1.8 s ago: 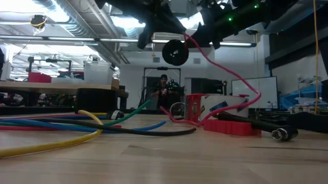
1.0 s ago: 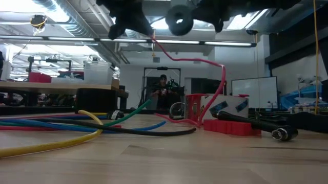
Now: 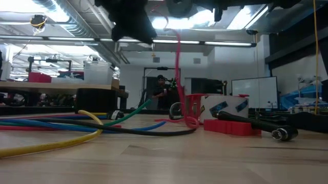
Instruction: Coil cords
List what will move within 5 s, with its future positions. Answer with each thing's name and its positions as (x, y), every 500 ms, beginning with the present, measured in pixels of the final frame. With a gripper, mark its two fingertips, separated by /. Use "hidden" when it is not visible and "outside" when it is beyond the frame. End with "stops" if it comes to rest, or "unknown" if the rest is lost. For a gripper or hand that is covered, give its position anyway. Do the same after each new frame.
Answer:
red cord: (179, 81) (184, 75) (196, 72) (212, 71) (218, 70) (221, 68) (218, 68) (218, 68) (216, 68) (214, 68) (210, 68)
black spool: (179, 4) (185, 9) (189, 16) (188, 10) (189, 6) (189, 5) (187, 7) (187, 7) (187, 7) (187, 5) (186, 5)
robot's left gripper: (151, 43)/(154, 38) (152, 37)/(153, 36) (157, 19)/(159, 17) (173, 2)/outside (177, 6)/(178, 3) (179, 8)/(180, 6) (162, 22)/(164, 18) (165, 16)/(169, 7) (174, 11)/(178, 3) (177, 9)/(178, 7) (177, 7)/(177, 7)
robot's right gripper: outside (192, 0)/(192, 0) (195, 8)/(195, 8) outside outside outside outside outside outside outside outside

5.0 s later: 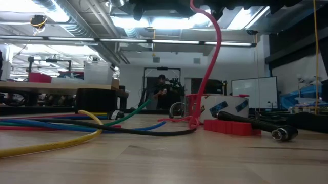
red cord: (210, 68) (209, 70) (208, 70) (205, 71) (208, 71) (209, 71) (165, 73) (123, 75) stops
black spool: (186, 5) (186, 2) (185, 1) (184, 0) (184, 0) (184, 0) (182, 1) (180, 1) (180, 3) (183, 1) (185, 2)
green cable: (87, 123) (87, 123) (87, 123) (87, 123) (87, 123) (87, 123) (83, 122) (80, 122) stops
robot's left gripper: (177, 7)/(177, 7) (175, 4)/(175, 4) (176, 2)/(176, 2) outside outside outside (149, 6)/(150, 2) (154, 23)/(155, 20) (160, 21)/(162, 19) (160, 29)/(162, 27) (158, 36)/(163, 32)
robot's right gripper: outside outside/(195, 6) outside/(193, 5) outside outside outside (185, 3)/(185, 3) (186, 6)/(186, 6) (186, 8)/(186, 8) (190, 5)/(190, 5) (190, 2)/(190, 2)

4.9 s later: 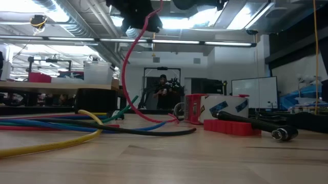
red cord: (124, 74) (121, 74) (118, 73) (118, 72) (122, 74) (128, 72) (129, 71) (127, 69) (131, 64) (137, 63) (132, 64)
black spool: (184, 1) (188, 9) (188, 9) (188, 8) hidden hidden (176, 3) (174, 15) (171, 27) (171, 37) (170, 37)
green cable: (80, 122) (75, 122) (73, 122) (73, 122) (74, 123) (77, 123) (79, 123) stops
robot's left gripper: (159, 33)/(163, 29) (154, 37)/(159, 29) (160, 30)/(164, 22) (163, 29)/(163, 29) (174, 40)/(174, 40) (187, 32)/(188, 32) (190, 31)/(190, 31) (191, 23)/(191, 23) (190, 18)/(190, 18) (193, 11)/(193, 11) (186, 24)/(186, 24)
robot's right gripper: (190, 2)/(190, 2) (196, 13)/(196, 13) (196, 11)/(196, 11) (196, 10)/(196, 11) outside outside (180, 5)/(180, 5) (181, 22)/(181, 22) (180, 29)/(180, 29) (179, 39)/(179, 39) (179, 38)/(179, 38)

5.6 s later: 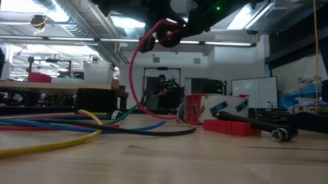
red cord: (131, 66) (121, 72) (121, 72) (121, 72) (125, 71) (132, 70) (137, 70) (140, 70) (141, 69) (139, 70) (136, 72)
black spool: (169, 35) (176, 34) (188, 25) (199, 15) (209, 9) (218, 6) (219, 4) (214, 2) (200, 0) (185, 9) (175, 25)
robot's left gripper: (186, 27)/(186, 27) (180, 36)/(180, 36) (179, 45)/(182, 36) (189, 29)/(192, 18) (188, 34)/(190, 25) (195, 13)/(197, 4) (193, 13)/(196, 5) (192, 18)/(192, 18) (190, 23)/(190, 22) (190, 26)/(190, 26) (191, 24)/(191, 24)
robot's right gripper: (178, 38)/(178, 38) (181, 38)/(181, 38) (191, 25)/(191, 25) (206, 19)/(206, 19) (220, 4)/(220, 4) (229, 9)/(229, 9) (228, 8)/(228, 8) (227, 6)/(227, 6) outside (188, 5)/(188, 5) (184, 28)/(184, 28)

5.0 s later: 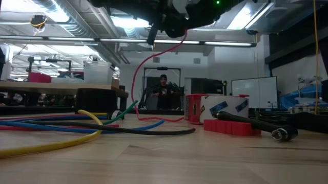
red cord: (136, 73) (136, 74) (135, 74) (136, 72) (142, 73) (154, 71) (168, 69) (174, 68) (176, 68) (177, 68) (185, 68)
black spool: (175, 26) (183, 43) (192, 36) (196, 22) (196, 16) (198, 10) (202, 2) (202, 0) hidden hidden hidden
robot's left gripper: (191, 24)/(191, 24) (190, 26)/(190, 26) (184, 27)/(184, 27) (183, 22)/(184, 21) (183, 23)/(185, 18) (177, 24)/(179, 19) (171, 22)/(173, 19) (172, 22)/(173, 18) (172, 20)/(173, 18) (172, 21)/(173, 19) (175, 21)/(177, 19)
robot's right gripper: (184, 29)/(184, 29) (192, 44)/(192, 44) (200, 37)/(200, 37) (204, 20)/(204, 20) (203, 16)/(203, 16) (206, 12)/(206, 12) (209, 0)/(209, 1) outside outside outside outside

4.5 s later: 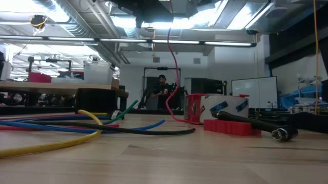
red cord: (177, 68) (185, 68) (190, 68) (190, 68) (190, 68) (187, 68) (185, 68) (191, 68) (198, 69) (205, 72) (211, 74)
robot's left gripper: (172, 21)/(173, 19) (175, 21)/(177, 19) (179, 19)/(180, 17) (179, 20)/(180, 18) (179, 20)/(180, 18) (177, 22)/(180, 17) (178, 20)/(181, 16) (180, 19)/(180, 18) (189, 32)/(189, 31) (191, 34)/(191, 34) (193, 31)/(193, 30)
robot's right gripper: outside outside outside outside outside outside outside outside outside (181, 15)/(181, 15) (185, 30)/(185, 30)

